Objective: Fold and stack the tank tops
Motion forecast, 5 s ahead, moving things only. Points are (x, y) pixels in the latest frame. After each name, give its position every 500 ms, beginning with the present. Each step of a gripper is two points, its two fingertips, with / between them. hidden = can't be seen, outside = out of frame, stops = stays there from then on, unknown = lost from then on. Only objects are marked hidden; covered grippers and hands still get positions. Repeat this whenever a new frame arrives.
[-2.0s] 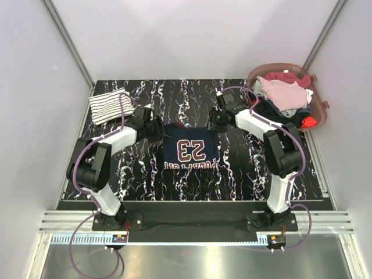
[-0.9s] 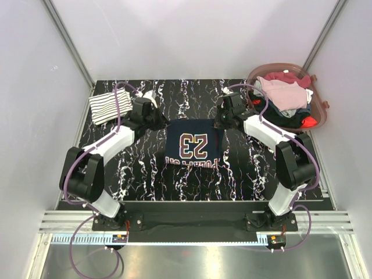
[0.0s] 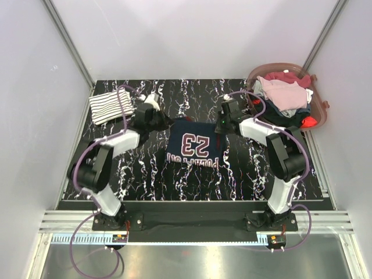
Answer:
navy number 23 tank top: (195, 143) (184, 153) (186, 153) (200, 143) (201, 142) (201, 142) (194, 142) stops
robot's left gripper: (173, 121)/(173, 121) (160, 134)/(160, 134) (160, 135)/(160, 135) (175, 123)/(182, 122) (169, 124)/(178, 122) (168, 142)/(176, 140) (167, 158)/(171, 157) (159, 154)/(167, 152) (175, 153)/(180, 152) (173, 158)/(177, 156) (159, 155)/(168, 152)
robot's right gripper: (215, 131)/(215, 131) (206, 137)/(206, 137) (211, 137)/(211, 137) (223, 134)/(231, 136) (223, 134)/(234, 138) (223, 143)/(228, 145) (216, 136)/(219, 137) (213, 130)/(217, 130) (189, 151)/(189, 151) (198, 161)/(198, 161) (207, 156)/(209, 158)

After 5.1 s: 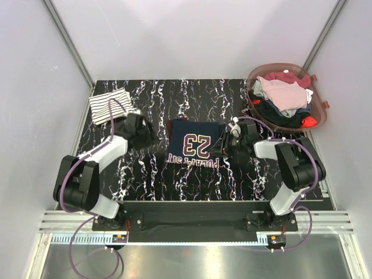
black and white striped tank top: (111, 106) (111, 106) (111, 106) (112, 106) (120, 115) (133, 134) (134, 141) (135, 144) (139, 143) (148, 139) (149, 138)
robot's left gripper: (148, 145)/(159, 141) (130, 97)/(141, 94) (122, 104)/(134, 103) (123, 113)/(131, 113) (127, 130)/(127, 130) (146, 160)/(151, 158) (131, 150)/(142, 143) (110, 151)/(117, 140) (107, 155)/(112, 144) (120, 155)/(126, 147) (120, 148)/(127, 139)
robot's right gripper: (208, 152)/(211, 154) (206, 148)/(211, 150) (207, 149)/(212, 151) (207, 149)/(212, 151) (205, 148)/(210, 150) (174, 143)/(182, 145) (157, 140)/(166, 143) (153, 144)/(163, 147) (155, 145)/(156, 145) (168, 136)/(168, 136) (168, 139)/(168, 139)

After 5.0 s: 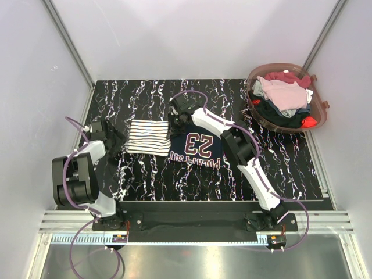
navy number 23 tank top: (196, 143) (196, 143) (196, 143) (196, 143) (196, 143) (196, 143) (196, 143) (198, 142) (198, 142) (182, 138) (167, 134)
black and white striped tank top: (149, 138) (148, 138) (148, 139) (145, 140) (149, 138) (165, 137) (189, 140) (195, 140) (195, 140) (180, 137) (164, 133)
robot's left gripper: (120, 149)/(127, 140) (123, 139)/(130, 133) (131, 138)/(133, 136) (132, 136)/(132, 136) (134, 131)/(134, 131) (155, 128)/(155, 128) (177, 130)/(177, 130) (180, 133)/(180, 133) (172, 131)/(184, 128) (173, 137)/(181, 134) (177, 137)/(177, 137)
robot's right gripper: (168, 139)/(168, 139) (167, 139)/(167, 139) (167, 139)/(167, 139) (160, 138)/(160, 138) (159, 132)/(159, 132) (179, 138)/(179, 138) (205, 139)/(205, 139) (214, 138)/(215, 139) (213, 141)/(226, 144) (222, 139)/(235, 144) (221, 137)/(232, 142)

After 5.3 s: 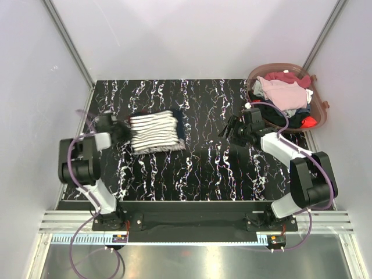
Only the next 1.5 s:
navy number 23 tank top: (157, 132) (110, 131) stops
black and white striped tank top: (153, 131) (112, 131) stops
robot's left gripper: (136, 133)/(136, 133) (97, 152)/(102, 137) (122, 132)/(135, 120) (141, 150)/(158, 147)
robot's right gripper: (219, 136)/(230, 141) (217, 137)/(228, 141) (220, 134)/(234, 139) (231, 146)/(246, 149)

